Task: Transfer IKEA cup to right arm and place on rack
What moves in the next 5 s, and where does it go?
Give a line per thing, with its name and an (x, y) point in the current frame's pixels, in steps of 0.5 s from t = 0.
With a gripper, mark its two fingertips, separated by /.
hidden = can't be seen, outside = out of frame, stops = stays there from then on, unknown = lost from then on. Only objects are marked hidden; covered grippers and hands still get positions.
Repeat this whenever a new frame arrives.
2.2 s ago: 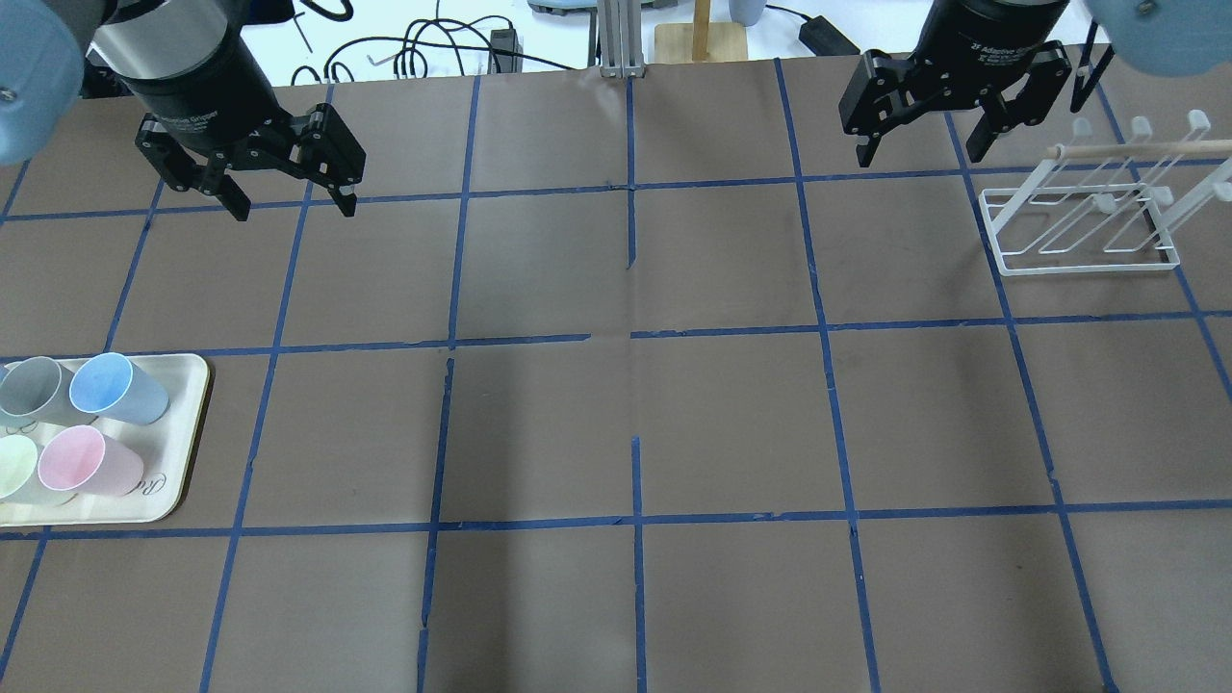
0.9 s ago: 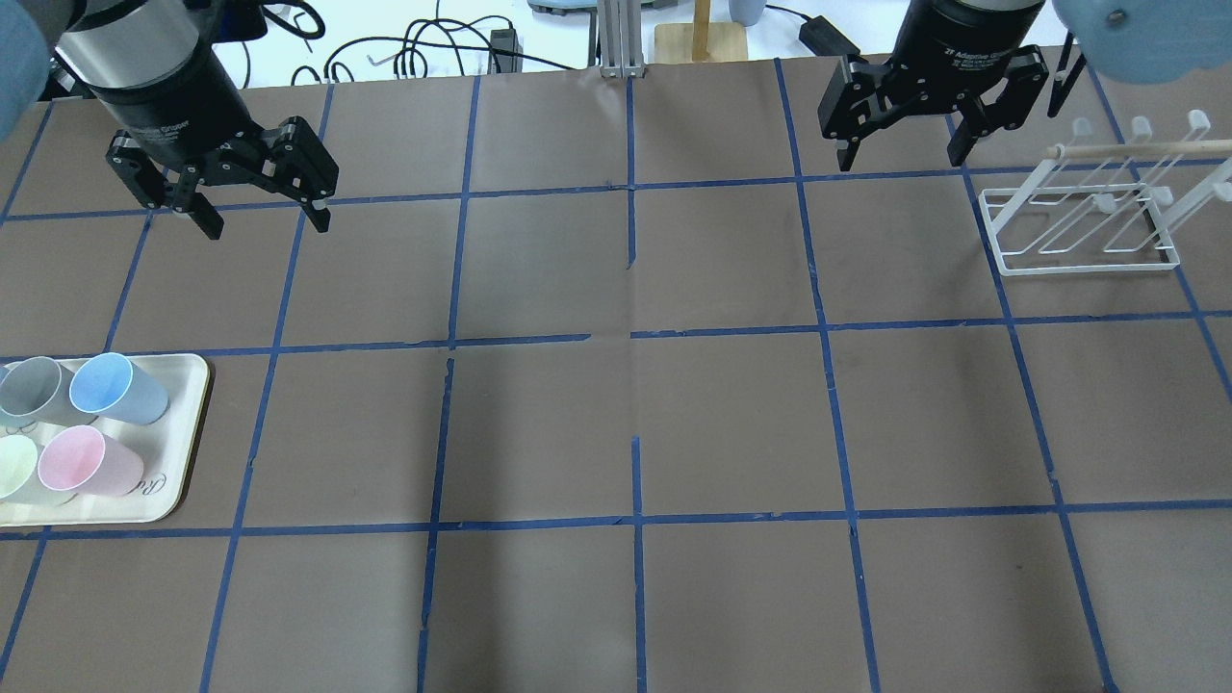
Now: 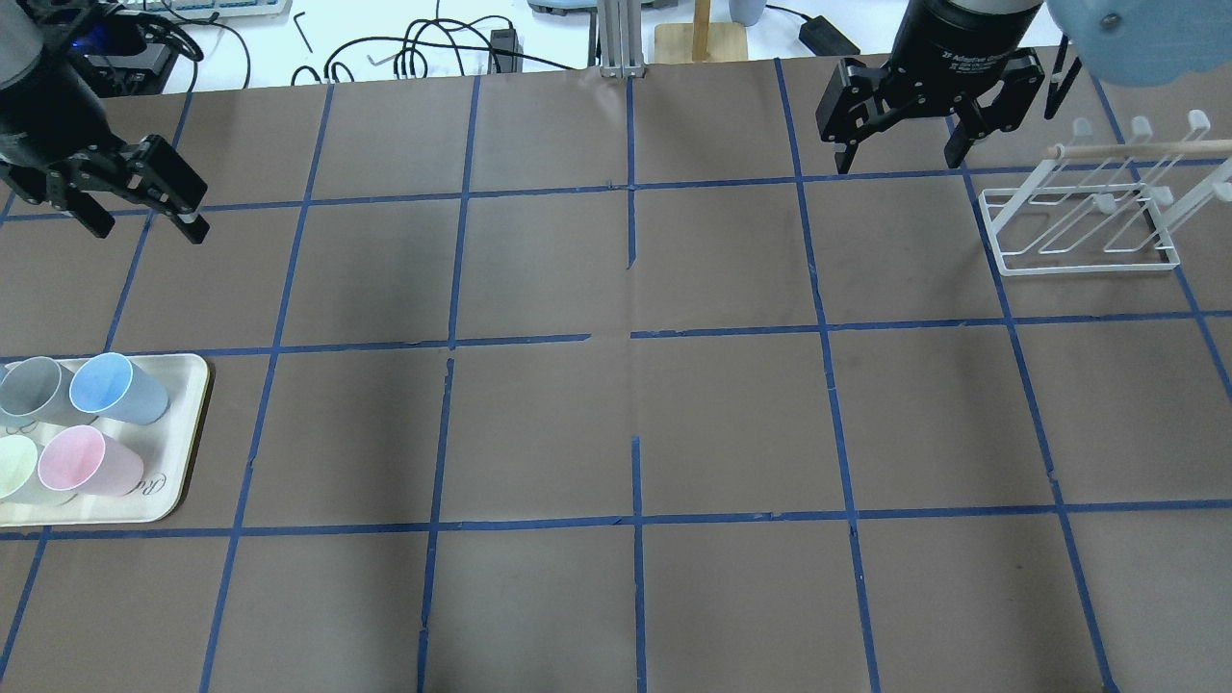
light blue plastic cup: (119, 389) (119, 389) (119, 389) (119, 389) (119, 389) (119, 389) (119, 389) (119, 389) (124, 377) (155, 337) (253, 258)
robot's left gripper: (111, 231)/(200, 237) (17, 263)/(91, 282) outside/(50, 348) (15, 336)/(61, 372) (49, 347)/(83, 377) (57, 347)/(88, 374) (71, 353)/(98, 378) (85, 362)/(107, 383) (103, 369)/(104, 370) (128, 328)/(129, 329) (230, 263)/(231, 263)
robot's right gripper: (846, 167)/(946, 161) (844, 167)/(944, 162) (844, 167)/(944, 162) (844, 166)/(944, 162) (844, 167)/(944, 161) (844, 167)/(944, 162) (844, 167)/(944, 162) (844, 168)/(943, 163) (844, 169)/(943, 164) (845, 170)/(944, 165) (821, 165)/(919, 165)

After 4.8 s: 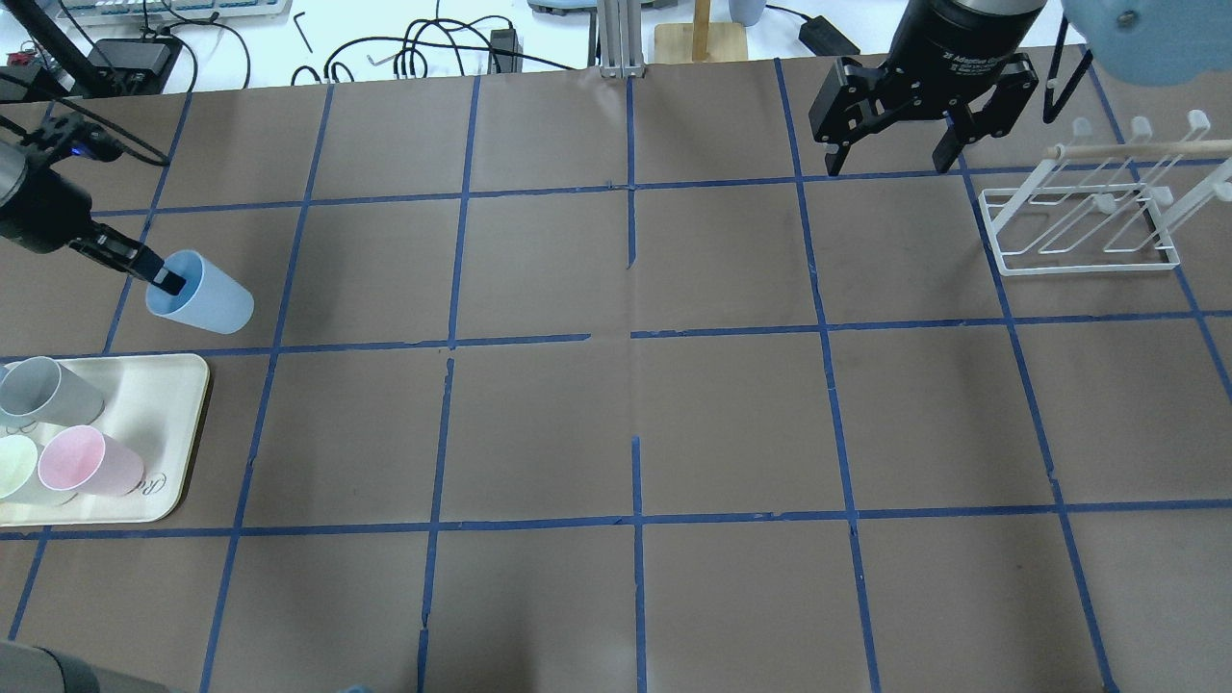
light blue plastic cup: (200, 293) (321, 215) (425, 151) (529, 88) (618, 37) (655, 31) stops
robot's left gripper: (179, 287)/(181, 287) (297, 230)/(298, 229) (428, 142)/(428, 140) (543, 80)/(542, 77) (614, 87)/(614, 83) (649, 80)/(648, 77) stops
robot's right gripper: (835, 169)/(934, 166) (805, 157)/(902, 156) (777, 155)/(855, 133) (807, 146)/(845, 93) (791, 56)/outside (709, 91)/(718, 25) (701, 75)/(709, 7) (691, 17)/outside (680, 19)/outside (649, 45)/outside (645, 49)/outside

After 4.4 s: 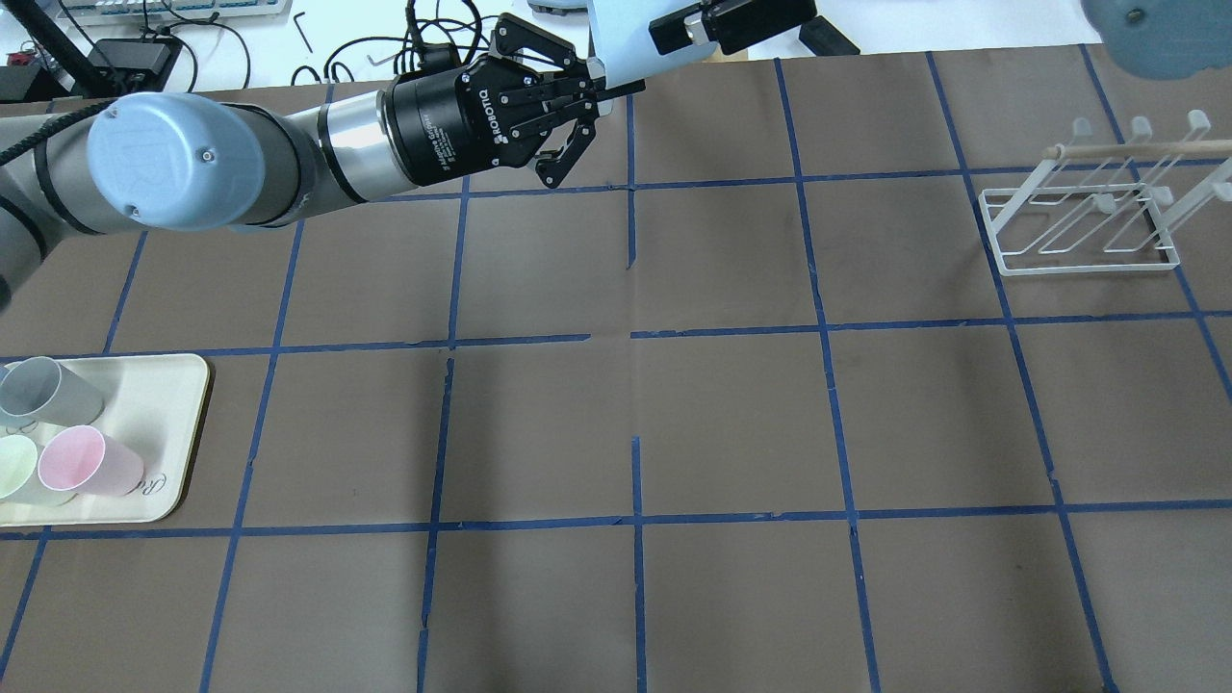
light blue plastic cup: (653, 25) (650, 25) (647, 25) (647, 28) (721, 72) (852, 120) (1012, 136) (1098, 152) (1115, 175) (1112, 185) (1110, 189)
robot's left gripper: (646, 76)/(646, 72) (645, 75)/(645, 71) (645, 82)/(640, 58) (638, 111)/(621, 31) (574, 130)/(548, 24) (466, 201)/(466, 103) (324, 292)/(381, 234) (212, 306)/(301, 278) (288, 297)/(384, 285) (304, 281)/(398, 274) (279, 271)/(376, 267)
robot's right gripper: (652, 40)/outside (647, 49)/outside (646, 48)/(659, 2) (650, 43)/(662, 2) (721, 95)/(734, 50) (860, 140)/(872, 88) (1040, 149)/(1045, 95) (1131, 160)/(1136, 110) (1131, 182)/(1135, 135) (1128, 193)/(1130, 146) (1124, 196)/(1127, 149)

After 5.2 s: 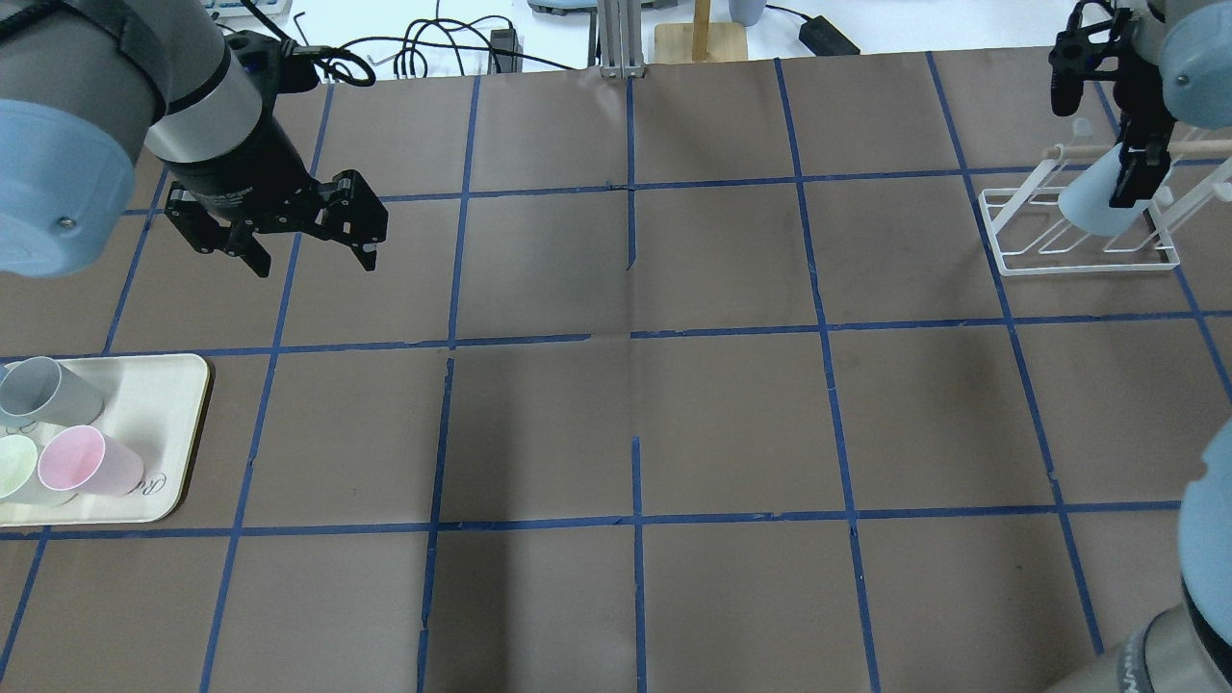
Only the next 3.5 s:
light blue plastic cup: (1109, 193) (1098, 207) (1087, 221) stops
robot's right gripper: (1124, 199)/(1126, 152) (1124, 203)/(1127, 155) (1127, 208)/(1132, 145) (1116, 162)/(1137, 93) (1002, 133)/(1058, 72) (861, 134)/(951, 114) (844, 147)/(941, 140) (856, 146)/(957, 143)

